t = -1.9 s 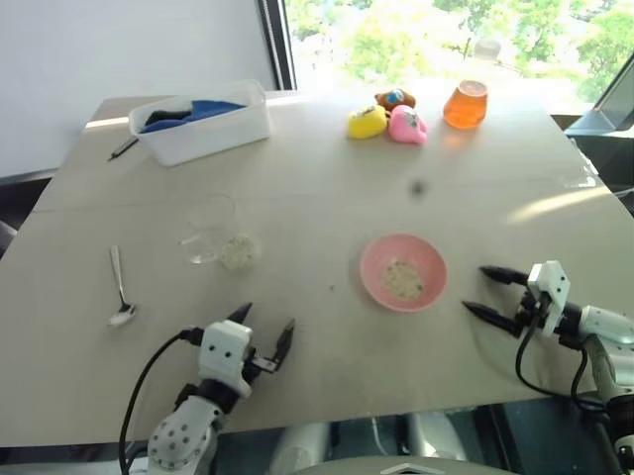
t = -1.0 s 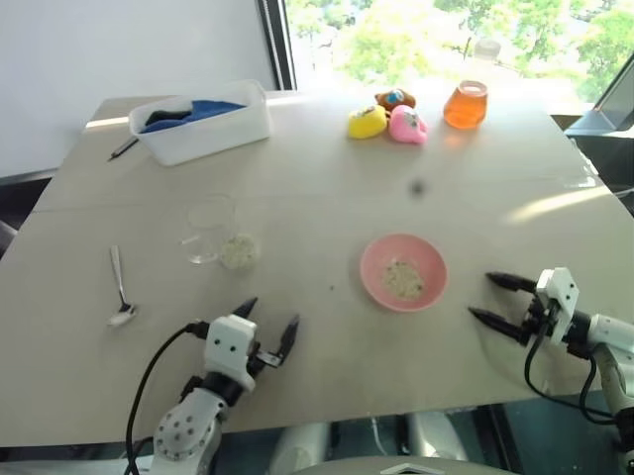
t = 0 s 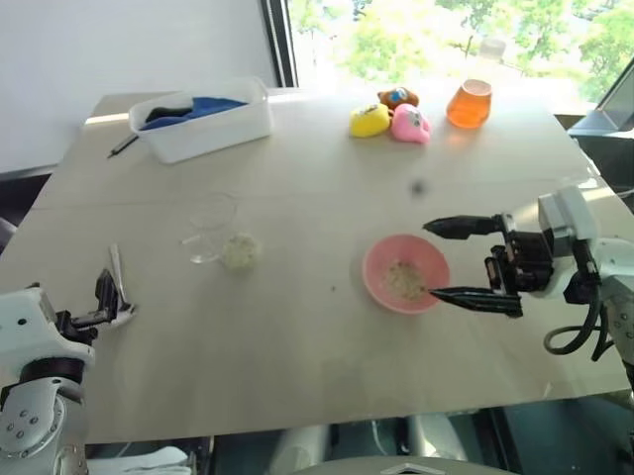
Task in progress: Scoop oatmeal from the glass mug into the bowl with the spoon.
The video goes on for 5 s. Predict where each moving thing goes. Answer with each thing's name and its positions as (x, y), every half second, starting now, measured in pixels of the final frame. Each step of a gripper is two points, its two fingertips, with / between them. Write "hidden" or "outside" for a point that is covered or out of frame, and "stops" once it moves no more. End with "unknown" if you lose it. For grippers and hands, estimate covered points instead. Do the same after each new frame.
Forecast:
metal spoon: (120, 288) (117, 286) (116, 283) (140, 309) (165, 335) (207, 338) (296, 278) (318, 270) (321, 274) stops
glass mug: (221, 235) (218, 235) (218, 235) (218, 235) (218, 235) (218, 235) (213, 236) (209, 237) stops
left gripper: (38, 283)/(106, 268) (57, 297)/(119, 291) (95, 290)/(143, 281) (127, 313)/(159, 308) (159, 336)/(176, 335) (208, 335)/(212, 338) (293, 276)/(298, 280) (316, 269)/(321, 273) (320, 274)/(325, 277) stops
right gripper: (427, 291)/(422, 227) (416, 288)/(410, 222) (410, 286)/(405, 220) (407, 287)/(402, 223) (404, 289)/(399, 227) (396, 284)/(395, 228) (344, 241)/(366, 215) (311, 238)/(339, 224) (307, 240)/(333, 229) (315, 235)/(324, 230) (317, 229)/(321, 227)

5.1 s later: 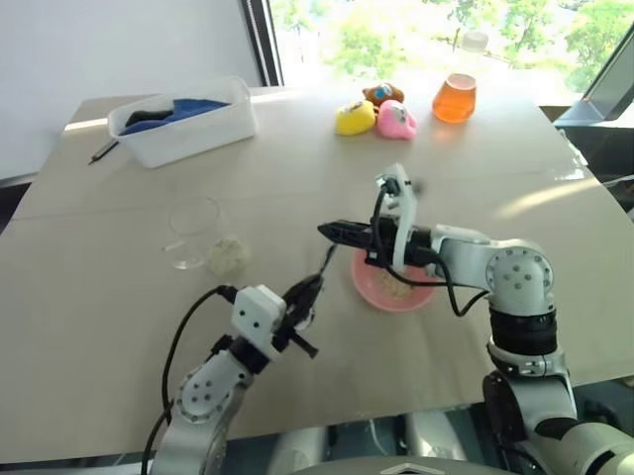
metal spoon: (321, 273) (314, 267) (336, 231) (346, 205) (344, 189) (343, 189) (341, 188) (339, 186) (338, 184) (317, 149) (325, 152)
glass mug: (208, 237) (208, 237) (208, 237) (208, 237) (206, 237) (204, 237) (205, 240) (207, 242) (208, 242) (268, 215) (288, 213)
left gripper: (319, 273)/(324, 277) (278, 267)/(307, 287) (186, 274)/(227, 278) (112, 273)/(158, 270) (129, 259)/(169, 261) (149, 246)/(185, 249) (155, 241)/(181, 243) (161, 235)/(177, 237) (167, 230)/(174, 232) (232, 205)/(240, 209) (256, 198)/(264, 202)
right gripper: (317, 228)/(321, 227) (322, 217)/(325, 215) (348, 181)/(351, 179) (359, 155)/(362, 153) (362, 133)/(365, 131) (361, 133)/(364, 131) (359, 131)/(362, 129) (357, 130)/(360, 128) (356, 128)/(359, 126) (337, 81)/(340, 79) (335, 88)/(339, 86)

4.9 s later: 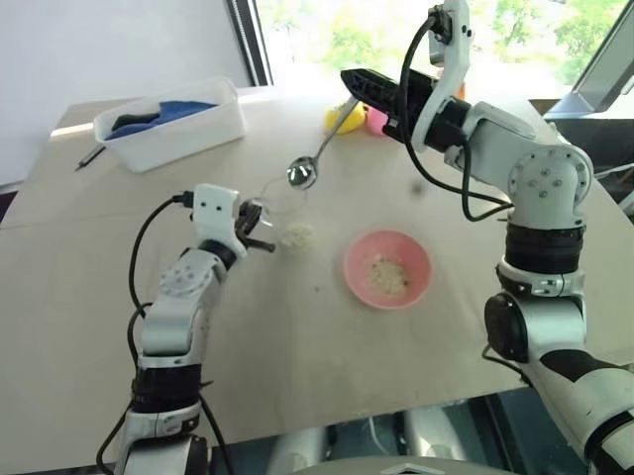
metal spoon: (326, 142) (322, 194) (327, 197) (335, 194) (354, 177) (364, 170) (373, 165) (381, 158) (386, 157) (412, 177) (434, 202)
glass mug: (284, 214) (302, 209) (311, 210) (318, 211) (320, 211) (324, 210) (329, 210) (334, 211) stops
left gripper: (253, 200)/(261, 204) (271, 192)/(279, 196) (282, 188)/(290, 192) (291, 185)/(298, 189) (294, 186)/(301, 190) (297, 187)/(304, 191) (300, 188)/(307, 192) (305, 189)/(312, 193) stops
right gripper: (340, 74)/(344, 72) (315, 145)/(318, 142) (322, 152)/(325, 149) (334, 149)/(338, 147) (363, 129)/(367, 127) (380, 121)/(384, 119) (396, 117)/(398, 115) (409, 111)/(412, 109) (416, 112)/(420, 110) (448, 133)/(451, 131) (461, 155)/(464, 153)

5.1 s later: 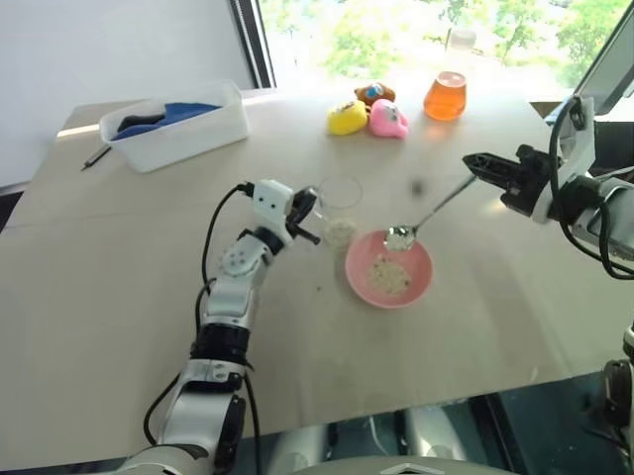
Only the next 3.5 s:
metal spoon: (438, 207) (418, 228) (408, 229) (375, 153) (355, 190) (348, 201) stops
left gripper: (310, 188)/(317, 193) (313, 187)/(320, 192) (311, 189)/(318, 194) (311, 188)/(318, 193) (308, 189)/(315, 194) (305, 192)/(315, 198) (292, 209)/(318, 225) (272, 247)/(308, 268)
right gripper: (463, 159)/(466, 157) (423, 177)/(427, 175) (396, 187)/(400, 181) (386, 78)/(389, 75) (357, 94)/(361, 88) (373, 67)/(378, 64) (388, 94)/(396, 87) (436, 200)/(464, 180)

